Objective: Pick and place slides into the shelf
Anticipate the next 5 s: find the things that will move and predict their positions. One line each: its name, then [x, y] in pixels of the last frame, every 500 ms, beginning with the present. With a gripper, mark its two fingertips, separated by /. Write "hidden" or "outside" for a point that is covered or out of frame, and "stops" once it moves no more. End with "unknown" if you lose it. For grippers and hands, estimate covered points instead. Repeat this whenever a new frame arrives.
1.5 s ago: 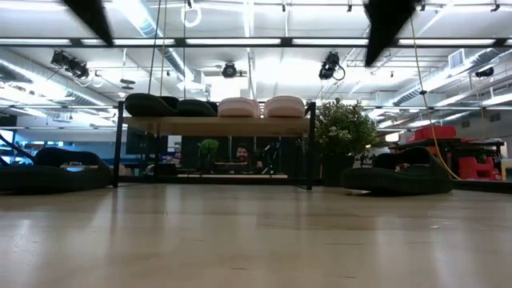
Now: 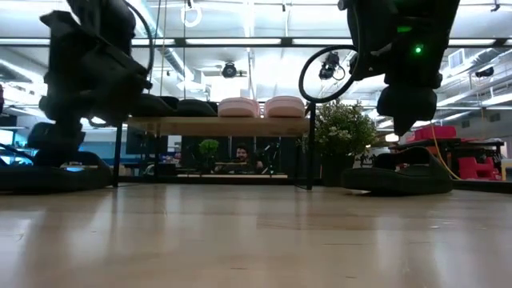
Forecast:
black slide sandal: [51, 173] [60, 153] [68, 133] [77, 114] [213, 134] [247, 154] [266, 172] stops
robot's left gripper: [67, 141]/[60, 157] [76, 151]/[72, 164] [65, 160]/[65, 161] [100, 124]/[100, 125] [225, 128]/[225, 128] [257, 147]/[258, 148] [261, 142]/[269, 145] [255, 124]/[263, 123] [221, 142]/[222, 142] [219, 180]/[220, 180] [213, 183]/[213, 183]
robot's right gripper: [398, 133]/[400, 125] [396, 134]/[398, 126] [396, 134]/[398, 126] [394, 135]/[396, 127] [393, 135]/[395, 126] [401, 98]/[404, 94] [360, 82]/[363, 86] [345, 162]/[346, 162] [324, 175]/[324, 175] [310, 190]/[310, 190] [297, 185]/[297, 185]

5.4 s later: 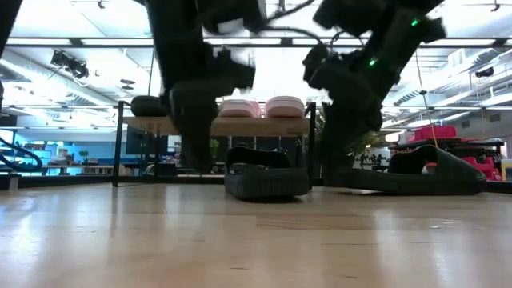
black slide sandal: [266, 175] [266, 175] [250, 175] [228, 175] [223, 175] [223, 175] [223, 175] [227, 174] stops
robot's left gripper: [202, 166]/[202, 167] [294, 147]/[294, 147] [274, 188]/[274, 188] [221, 167]/[221, 167] [209, 160]/[209, 160] [220, 164]/[220, 164] [216, 182]/[216, 182] [217, 179]/[217, 179] [221, 177]/[221, 177] [236, 164]/[238, 166] [236, 164]/[238, 166]
robot's right gripper: [317, 161]/[317, 161] [349, 165]/[349, 165] [370, 166]/[370, 166] [371, 166]/[371, 166] [375, 170]/[376, 170] [376, 170]/[376, 170] [379, 170]/[379, 170] [381, 169]/[381, 169] [394, 109]/[394, 111] [404, 133]/[409, 127] [416, 157]/[421, 148]

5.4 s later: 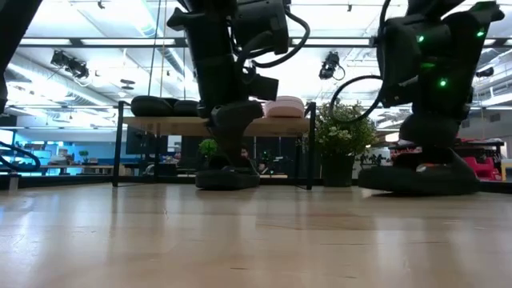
black slide sandal: [421, 174] [421, 174] [421, 174] [417, 167] [398, 131] [378, 95] [321, 134] [288, 149] [292, 155] [288, 160] [277, 167]
robot's left gripper: [235, 164]/[237, 166] [203, 142]/[203, 142] [211, 133]/[212, 134] [212, 133]/[214, 135] [213, 134]/[214, 135] [159, 113]/[160, 114] [163, 88]/[164, 88] [167, 86]/[168, 86] stops
robot's right gripper: [427, 157]/[428, 156] [390, 109]/[390, 109] [422, 130]/[424, 123] [446, 154]/[449, 142] [448, 159]/[448, 158] [353, 101]/[353, 101] [303, 122]/[304, 122] [292, 130]/[292, 130] [297, 141]/[297, 141] [294, 145]/[295, 144] [282, 149]/[287, 146]

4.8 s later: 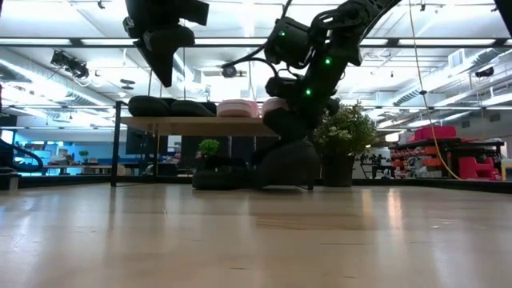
black slide sandal: [284, 163] [265, 173] [262, 174] [262, 174] [269, 174] stops
robot's left gripper: [167, 86]/[168, 87] [166, 85]/[167, 85] [166, 82]/[166, 83] [166, 82]/[166, 83] [168, 84]/[168, 85] [162, 66]/[162, 66] outside [124, 47]/[122, 44] [118, 40]/[117, 39] [104, 59]/[103, 57] [103, 67]/[101, 65]
robot's right gripper: [286, 149]/[289, 147] [282, 142]/[287, 140] [278, 136]/[278, 136] [248, 183]/[248, 183] [261, 180]/[261, 180] [289, 115]/[289, 116] outside [441, 5]/[439, 7] [452, 15]/[450, 16] [435, 57]/[434, 58] [434, 62]/[432, 63]

